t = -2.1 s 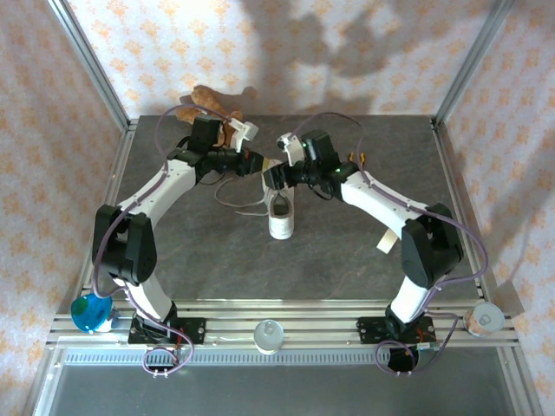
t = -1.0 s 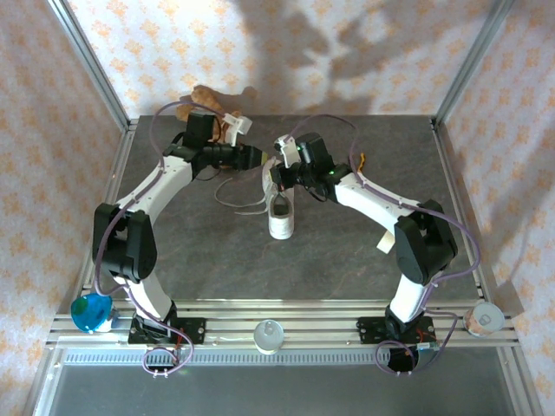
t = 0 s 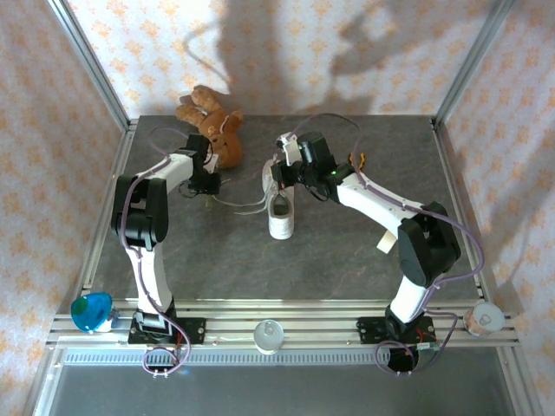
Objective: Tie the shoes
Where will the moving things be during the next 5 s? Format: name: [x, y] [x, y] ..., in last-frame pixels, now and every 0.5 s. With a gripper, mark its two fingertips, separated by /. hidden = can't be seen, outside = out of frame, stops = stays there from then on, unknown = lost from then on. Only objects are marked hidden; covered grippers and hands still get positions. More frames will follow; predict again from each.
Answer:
white shoelace: [251, 194] [258, 183] [269, 187] [281, 194] [280, 203] stops
robot's left gripper: [212, 191]/[215, 191] [215, 142]/[215, 142] [274, 175]/[274, 176] [319, 197]/[319, 197] [285, 168]/[299, 187] [245, 169]/[258, 177] [265, 172]/[272, 178] [275, 172]/[275, 172] stops
robot's right gripper: [272, 170]/[272, 170] [274, 165]/[274, 165] [275, 160]/[275, 160] [272, 161]/[272, 161] [271, 162]/[271, 162] [269, 163]/[269, 163] [267, 170]/[267, 170] [266, 168]/[275, 166] [280, 184]/[291, 182] [278, 208]/[288, 203] [280, 209]/[286, 205]

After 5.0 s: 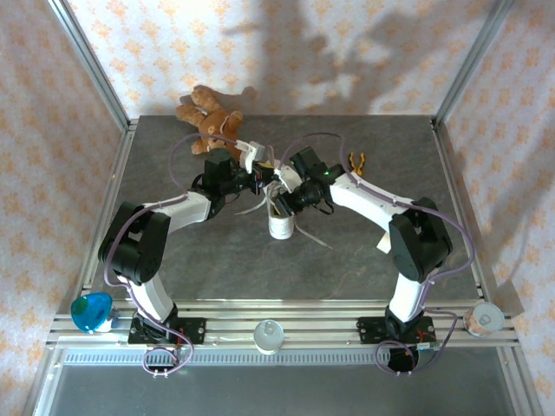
robot's left gripper: [277, 169]/[277, 169] [277, 169]/[277, 169] [277, 169]/[277, 169] [278, 174]/[278, 174] [276, 175]/[276, 175] [275, 177]/[275, 177] [273, 180]/[273, 180] [269, 183]/[269, 183] [268, 183]/[268, 183] [257, 182]/[265, 186] [249, 179]/[257, 188]
robot's right gripper: [280, 209]/[286, 205] [285, 202]/[285, 202] [294, 193]/[295, 193] [292, 198]/[295, 197] [293, 185]/[303, 187] [283, 179]/[293, 183] [283, 182]/[283, 182] [286, 180]/[286, 180] [290, 172]/[290, 172] [288, 173]/[289, 173] [286, 176]/[286, 176]

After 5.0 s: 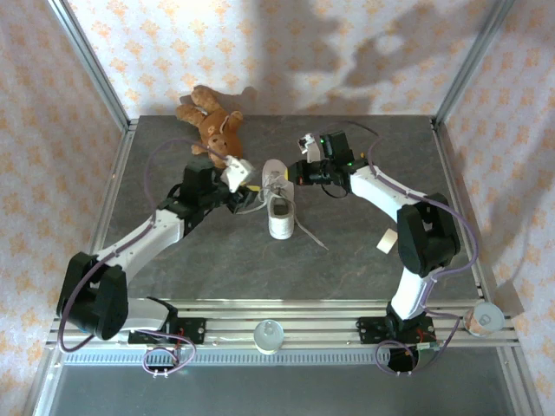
robot's left gripper: [250, 179]/[258, 188] [275, 194]/[276, 205] [276, 190]/[277, 198] [277, 192]/[277, 195] [273, 190]/[273, 190] [276, 182]/[276, 182] [281, 184]/[281, 184] stops

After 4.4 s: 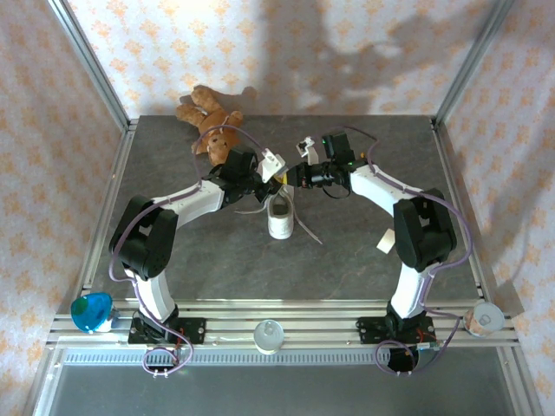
robot's left gripper: [280, 181]/[282, 183] [280, 181]/[281, 183] [276, 182]/[279, 185] [268, 176]/[272, 179] [263, 180]/[272, 180] [268, 184]/[277, 182] [270, 185]/[276, 184] stops
robot's right gripper: [283, 181]/[284, 181] [284, 183]/[284, 183] [283, 186]/[284, 186] [284, 190]/[284, 190] [283, 190]/[284, 190] [283, 190]/[284, 191] [283, 190]/[284, 190] [285, 184]/[289, 185] [290, 171]/[294, 172] [282, 184]/[286, 185] [283, 187]/[286, 188]

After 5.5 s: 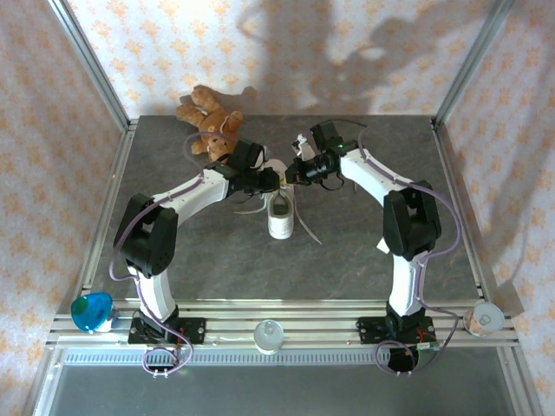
robot's left gripper: [273, 185]/[278, 184] [271, 186]/[277, 185] [263, 174]/[271, 173] [254, 167]/[262, 167] [255, 170]/[262, 173] [253, 170]/[261, 172] [250, 162]/[257, 170] [260, 175]/[261, 187] [266, 180]/[266, 183] [258, 197]/[258, 197] [270, 214]/[270, 214]
robot's right gripper: [285, 182]/[285, 182] [285, 178]/[286, 178] [286, 173]/[286, 173] [287, 177]/[287, 177] [288, 175]/[288, 175] [289, 174]/[289, 174] [289, 173]/[289, 173] [288, 171]/[288, 171] [288, 170]/[288, 170] [288, 168]/[288, 168] [276, 163]/[276, 163]

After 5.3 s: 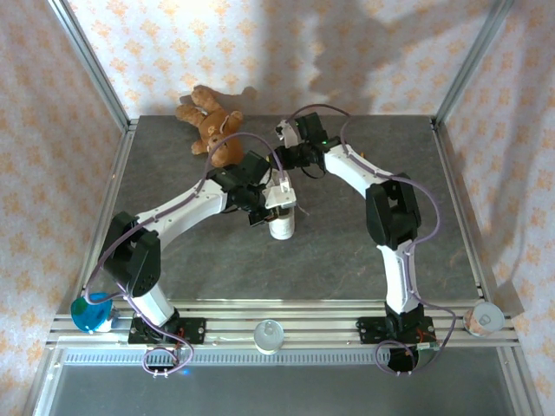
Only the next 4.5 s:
white shoelace: [275, 191] [272, 196] [271, 200] [271, 202] stops
robot's left gripper: [276, 216]/[276, 216] [285, 212]/[287, 218] [255, 173]/[274, 191] [246, 163]/[269, 163] [261, 166]/[280, 165] [272, 183]/[278, 183] [265, 174]/[265, 174] [259, 177]/[266, 177] [259, 169]/[269, 168] [265, 180]/[272, 180]
robot's right gripper: [268, 163]/[268, 163] [258, 163]/[264, 163] [283, 150]/[294, 152] [287, 198]/[299, 200] [282, 202]/[295, 204] [278, 205]/[290, 207] [282, 210]/[283, 210] [282, 196]/[282, 196] [284, 208]/[284, 208] [284, 212]/[284, 212]

